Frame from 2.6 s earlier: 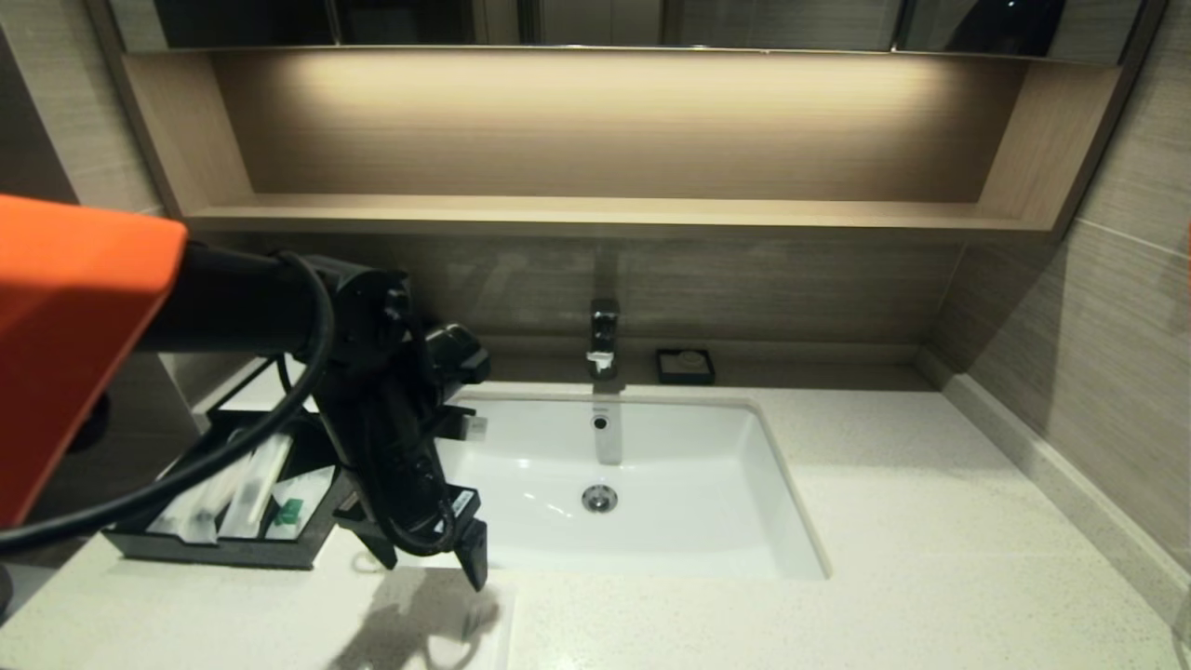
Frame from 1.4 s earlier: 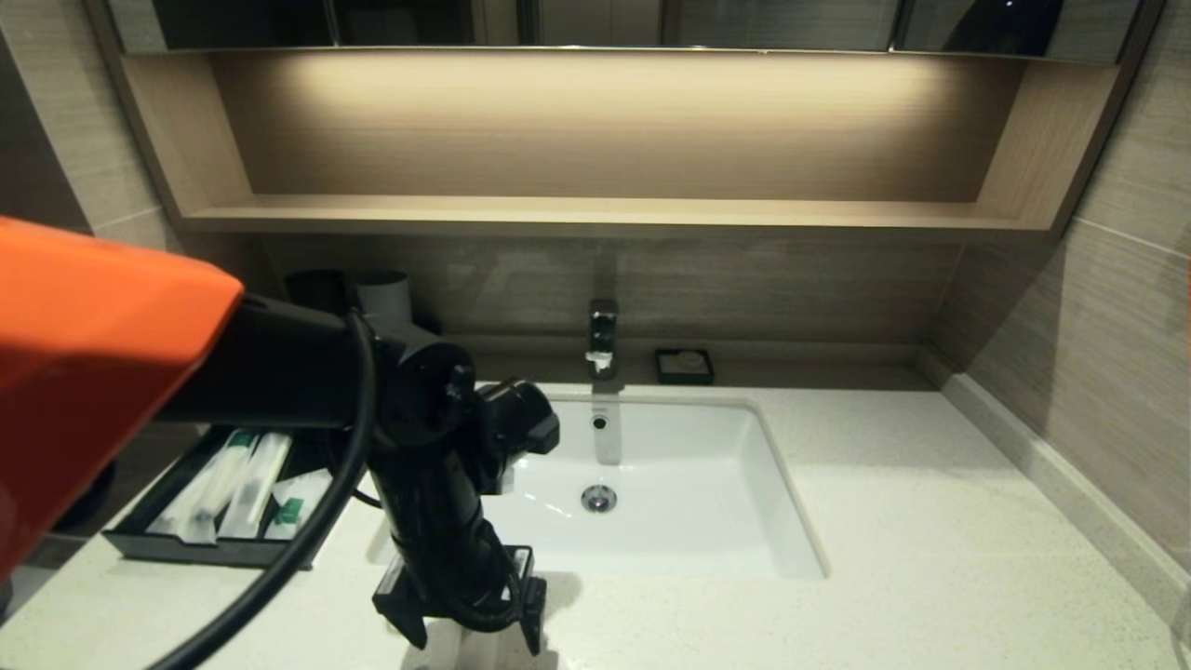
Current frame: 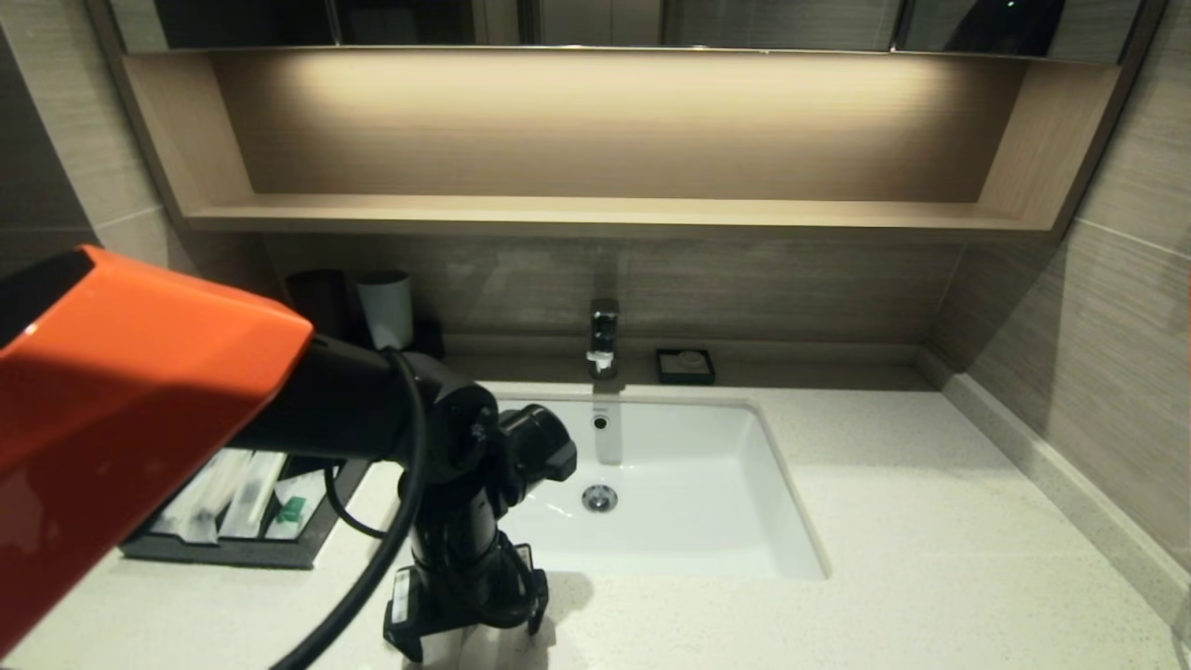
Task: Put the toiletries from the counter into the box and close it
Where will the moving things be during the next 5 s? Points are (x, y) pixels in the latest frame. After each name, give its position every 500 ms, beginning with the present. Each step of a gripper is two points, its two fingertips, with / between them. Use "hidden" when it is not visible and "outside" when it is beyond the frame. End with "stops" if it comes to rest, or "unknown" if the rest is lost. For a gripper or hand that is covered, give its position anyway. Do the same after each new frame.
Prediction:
white toiletry packet: (473, 635) (471, 635) (470, 635) (467, 617) (463, 563) (332, 512) (212, 511) (195, 517) (226, 509) (255, 504) (271, 507)
robot's left gripper: (415, 648)/(529, 627) (418, 646)/(531, 624) (438, 641)/(514, 626) (474, 639)/(478, 638) (498, 555)/(501, 554) (333, 478)/(337, 477) (204, 496)/(208, 496) (215, 501)/(218, 501) (235, 503)/(238, 503) (261, 495)/(264, 495) (258, 503)/(286, 502)

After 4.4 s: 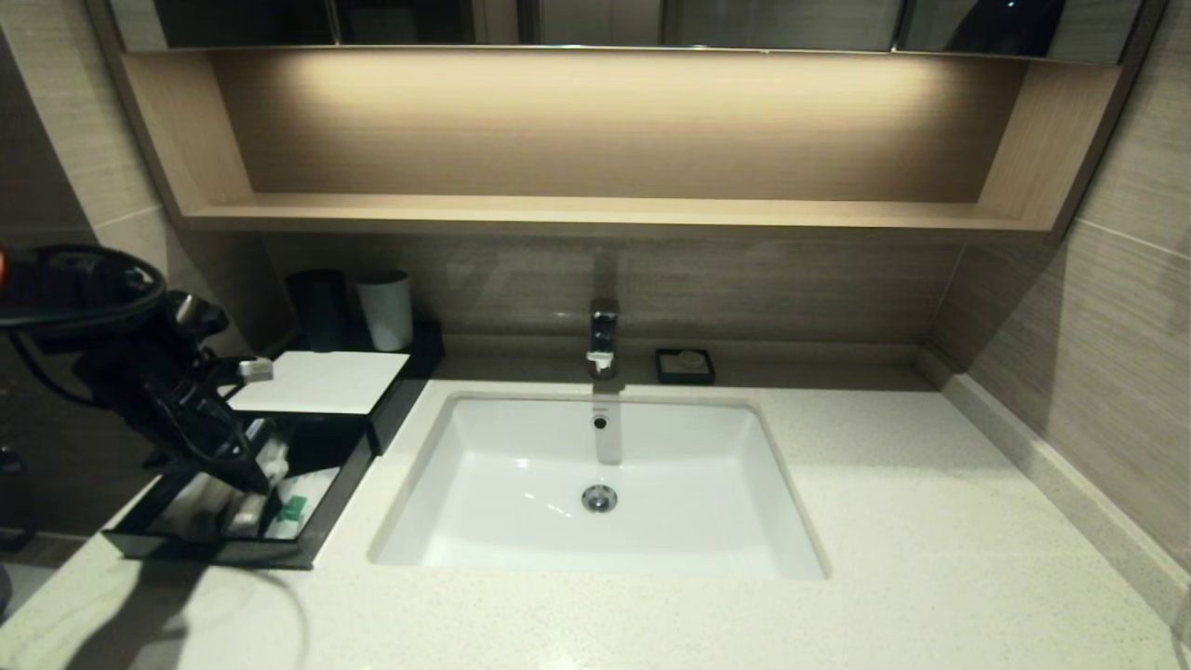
white toiletry packet: (251, 502) (270, 508) (266, 502) (264, 502) (264, 502) (264, 502) (264, 502) (266, 498) (276, 483) (293, 459) (301, 445)
black box drawer: (247, 491) (247, 491) (247, 491) (247, 491) (247, 491) (247, 491) (247, 491) (250, 487) (262, 472) (280, 449) (293, 434)
robot's left gripper: (258, 494)/(260, 494) (262, 504)/(279, 503) (234, 489)/(292, 487) (159, 483)/(231, 475) (32, 630)/(35, 629) (90, 602)/(93, 601) (133, 579)/(136, 578) (152, 556)/(154, 555) (172, 535)/(174, 534) (187, 504)/(189, 504) (202, 482)/(204, 481)

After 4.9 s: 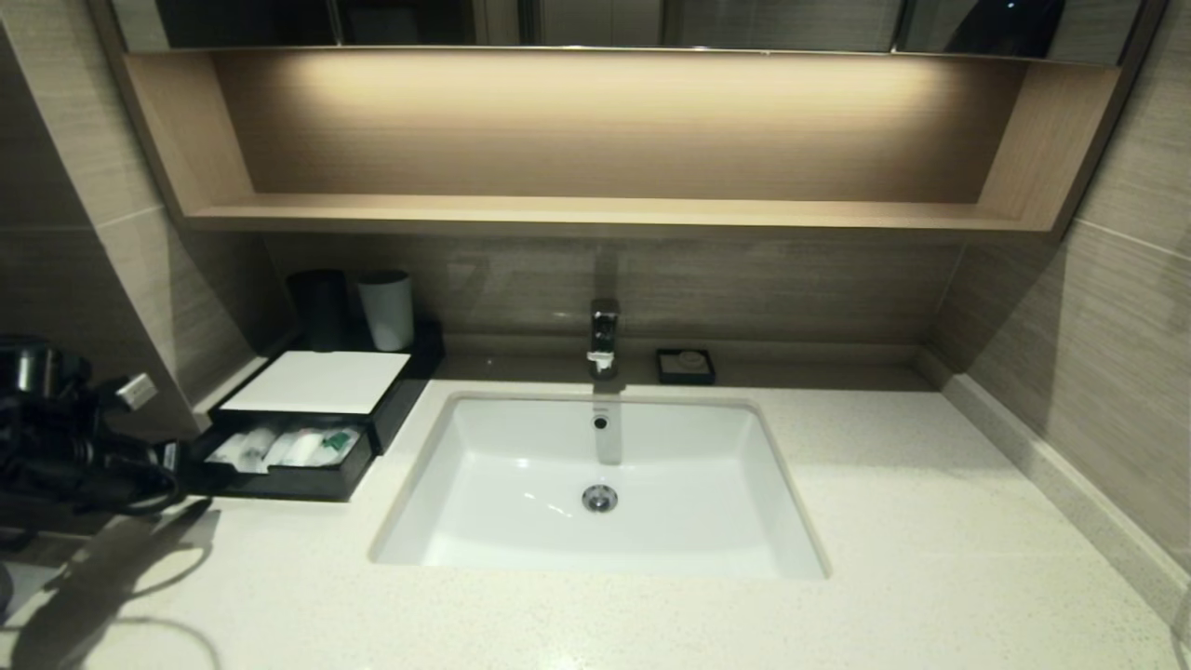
black box drawer: (290, 437) (309, 413) (315, 406) stops
robot's left gripper: (202, 488)/(204, 487) (213, 449)/(215, 449) (223, 447)/(225, 447) (235, 438)/(237, 437) (241, 438)/(243, 437) (243, 426)/(245, 425) (237, 408)/(239, 407) (142, 470)/(145, 469) outside outside outside

